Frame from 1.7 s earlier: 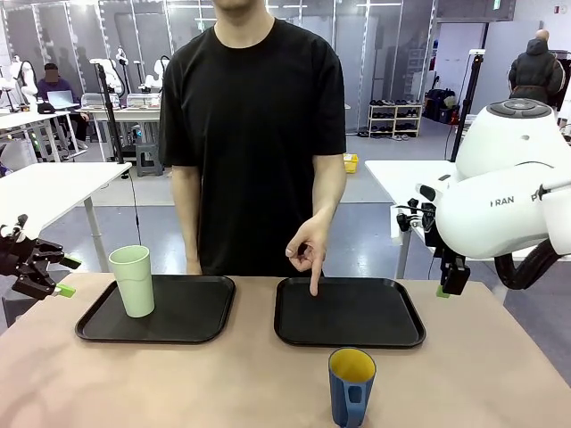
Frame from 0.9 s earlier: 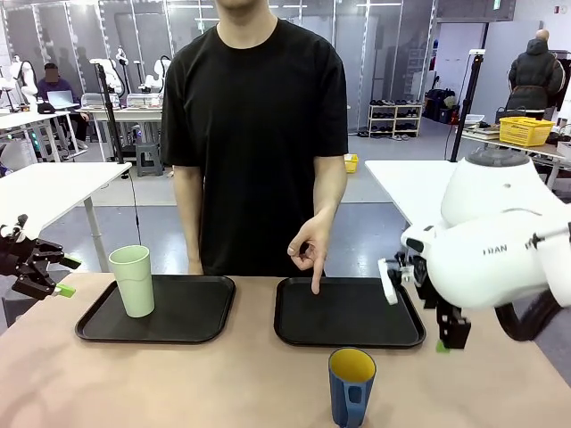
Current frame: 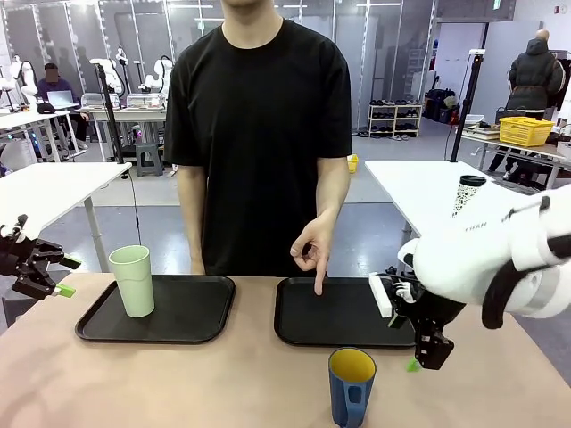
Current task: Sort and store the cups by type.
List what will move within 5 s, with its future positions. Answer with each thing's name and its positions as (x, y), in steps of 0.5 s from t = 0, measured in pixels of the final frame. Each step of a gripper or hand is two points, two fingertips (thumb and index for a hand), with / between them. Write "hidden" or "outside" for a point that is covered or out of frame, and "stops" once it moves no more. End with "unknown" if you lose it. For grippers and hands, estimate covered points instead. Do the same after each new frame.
robot's right gripper: (394, 331)/(409, 372) (398, 367)/(422, 411) (387, 382)/outside (386, 371)/(408, 418) (386, 372)/(408, 419) (378, 368)/(395, 412) (365, 370)/(382, 413) (353, 370)/(370, 412) (345, 373)/(362, 414) (337, 379)/(356, 420) (330, 373)/(348, 414)

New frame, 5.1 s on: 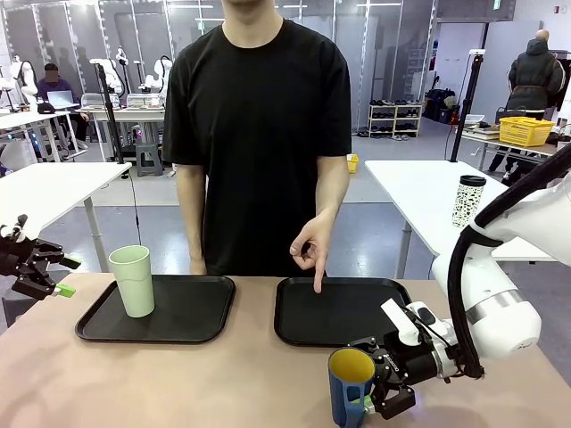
blue mug with yellow interior: (351, 386) (346, 385) (347, 387) (353, 356) (365, 328) (367, 323) (365, 301) (355, 277) (352, 277) (346, 282) (343, 288)
hand on the right: (293, 252)/(318, 292) (292, 253)/(317, 293) (291, 254)/(316, 293) (317, 262)/(324, 268) (321, 275)/(328, 283) (321, 277)/(328, 287) (318, 277)/(325, 288) (317, 277)/(324, 288) (320, 277)/(327, 288) stops
robot's right gripper: (329, 372)/(346, 412) (323, 380)/(338, 415) (322, 382)/(335, 413) (328, 353)/(339, 382) (345, 313)/(354, 340) (344, 317)/(353, 344) (343, 291)/(351, 314) (337, 269)/(341, 285) (335, 268)/(338, 283) (332, 273)/(333, 287) (329, 280)/(330, 293)

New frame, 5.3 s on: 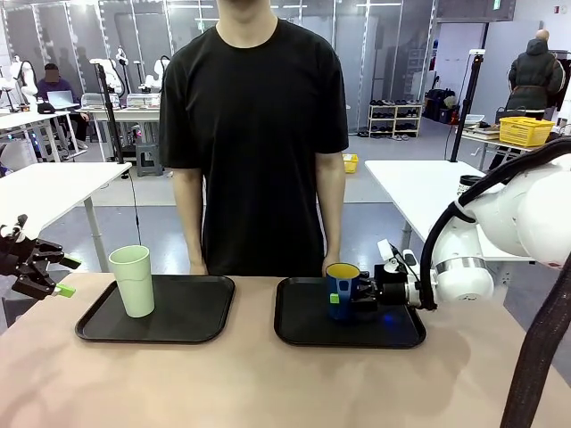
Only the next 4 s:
robot's right gripper: (329, 283)/(329, 296) (331, 283)/(332, 300) (333, 283)/(334, 300) (335, 285)/(335, 302) (339, 288)/(338, 306) (345, 289)/(344, 307) (357, 290)/(355, 308) (389, 288)/(385, 306) (421, 288)/(416, 308)

